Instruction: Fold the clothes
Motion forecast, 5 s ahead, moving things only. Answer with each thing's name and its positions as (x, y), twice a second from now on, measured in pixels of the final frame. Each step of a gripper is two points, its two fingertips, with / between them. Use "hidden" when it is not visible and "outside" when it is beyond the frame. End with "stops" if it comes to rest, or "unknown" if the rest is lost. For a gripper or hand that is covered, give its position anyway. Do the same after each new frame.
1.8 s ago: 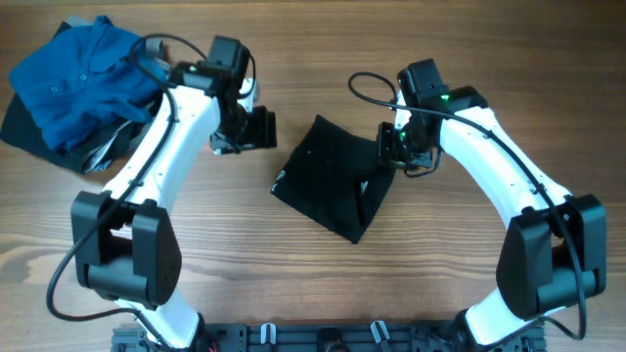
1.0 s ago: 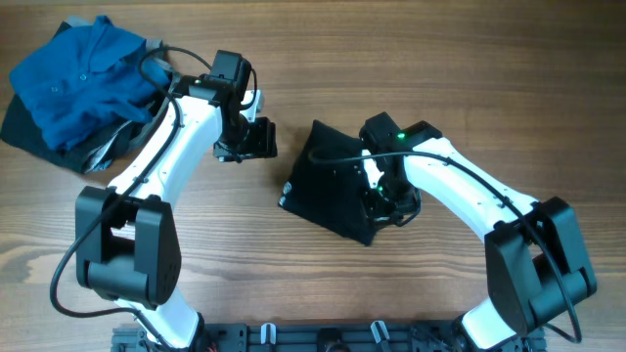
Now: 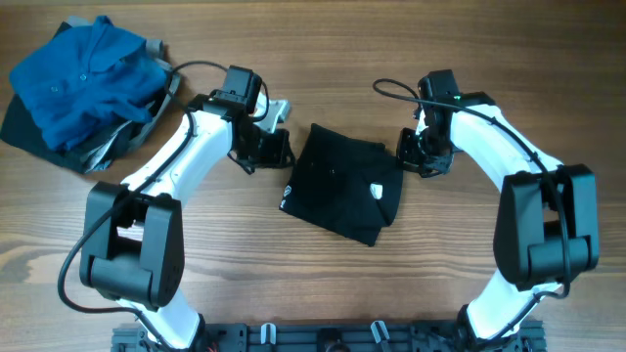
black polo shirt: (342, 184) (342, 184) (341, 184) (341, 184) (340, 185) (340, 185) (359, 185) (369, 175) (388, 164) (396, 153) (396, 153)
robot's left gripper: (289, 160)/(294, 160) (318, 149)/(318, 149) (297, 166)/(299, 166) (286, 173)/(289, 173) (300, 169)/(305, 169) (303, 174)/(306, 174) (285, 158)/(296, 159) (290, 135)/(302, 137) (290, 134)/(307, 137) (290, 135)/(309, 139) (341, 139)/(343, 140)
robot's right gripper: (407, 165)/(407, 165) (362, 184)/(362, 184) (357, 179)/(357, 179) (369, 188)/(369, 188) (387, 215)/(387, 215) (366, 207)/(366, 207) (402, 189)/(406, 190) (383, 214)/(383, 214) (416, 165)/(423, 168) (455, 181)/(455, 182) (440, 171)/(446, 175)

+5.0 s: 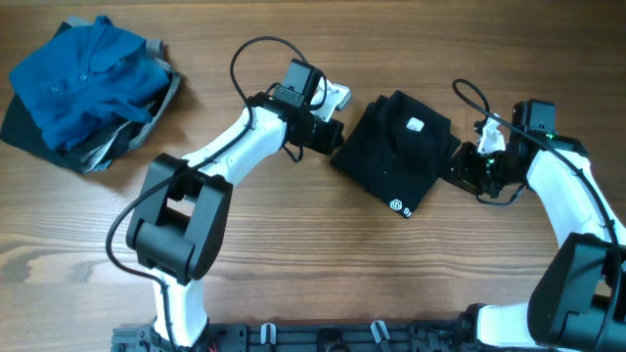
black polo shirt: (396, 153) (394, 155) (393, 156) (393, 156) (393, 156) (393, 156) (368, 144) (331, 126) stops
robot's left gripper: (341, 139)/(343, 140) (345, 182)/(346, 182) (368, 132)/(372, 134) (374, 139)/(378, 140) (351, 151)/(357, 150) (397, 146)/(398, 146) (347, 127)/(347, 127) (356, 129)/(360, 130) (323, 98)/(341, 98) (272, 140)/(284, 139) (284, 135)/(288, 135)
robot's right gripper: (440, 171)/(446, 175) (430, 178)/(437, 181) (415, 179)/(415, 180) (423, 165)/(424, 165) (425, 175)/(425, 175) (472, 173)/(472, 173) (475, 174)/(475, 174) (458, 164)/(461, 166) (449, 163)/(453, 165) (370, 149)/(371, 149) (359, 143)/(360, 143)

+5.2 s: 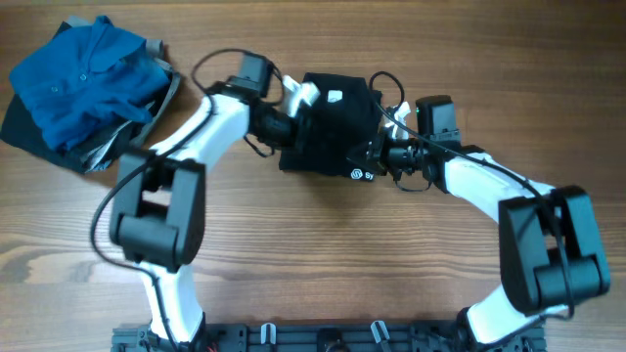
black polo shirt: (331, 127) (331, 127) (331, 127) (331, 127) (331, 127) (329, 127) (329, 126) (329, 126) (329, 126) (329, 126) (348, 140)
robot's left gripper: (321, 142)/(323, 142) (270, 150)/(278, 146) (238, 123)/(250, 119) (259, 101)/(283, 104) (284, 123)/(285, 123) (287, 162)/(292, 162) (245, 126)/(270, 118) (269, 135)/(294, 129) (264, 144)/(290, 134) (238, 139)/(273, 132) (254, 139)/(290, 134)
robot's right gripper: (349, 153)/(349, 153) (370, 167)/(371, 169) (386, 135)/(398, 139) (393, 120)/(407, 123) (363, 163)/(366, 163) (377, 178)/(379, 178) (350, 132)/(353, 133) (354, 156)/(356, 159) (358, 167)/(378, 170) (351, 175)/(367, 174) (392, 185)/(401, 185)

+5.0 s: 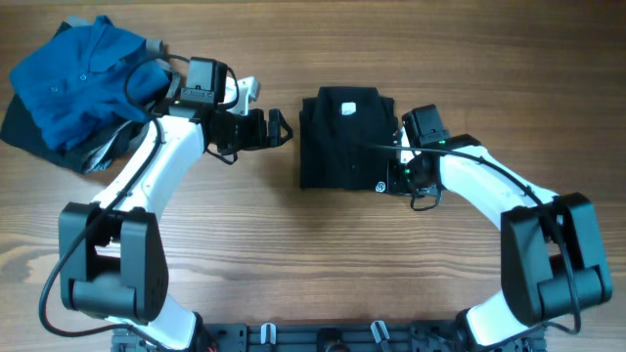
black polo shirt: (348, 140) (352, 143) (353, 139) (297, 125) (203, 102) (109, 79) (90, 70) (90, 65) stops
robot's left gripper: (254, 139)/(290, 134) (269, 143)/(300, 131) (338, 147)/(362, 139) (313, 137)/(317, 136) (72, 57)/(76, 55) outside/(1, 34) (97, 43)/(113, 33) (67, 100)/(135, 94) (37, 127)/(119, 120) stops
robot's right gripper: (392, 185)/(401, 185) (385, 159)/(385, 159) (377, 160)/(377, 160) (407, 151)/(407, 151) (408, 152)/(408, 152) (403, 152)/(411, 153) (403, 150)/(411, 152) (442, 122)/(505, 111) (441, 139)/(491, 136) (467, 162)/(533, 157) (451, 178)/(506, 176)

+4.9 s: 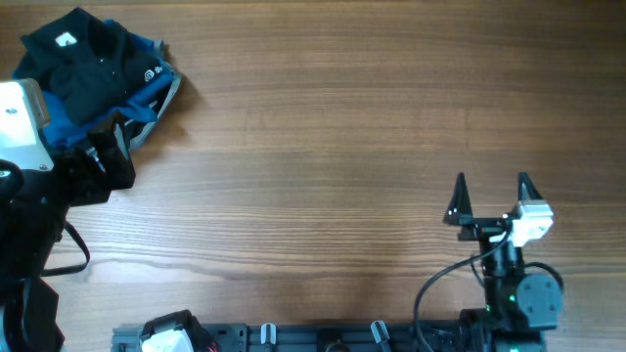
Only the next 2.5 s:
robot's left gripper: (38, 128)/(119, 120) (38, 128)/(119, 120) (36, 132)/(117, 120) (104, 182)/(166, 175) (138, 192)/(189, 185) (138, 192)/(189, 185)
robot's right gripper: (461, 177)/(520, 176) (446, 181)/(500, 179) stops

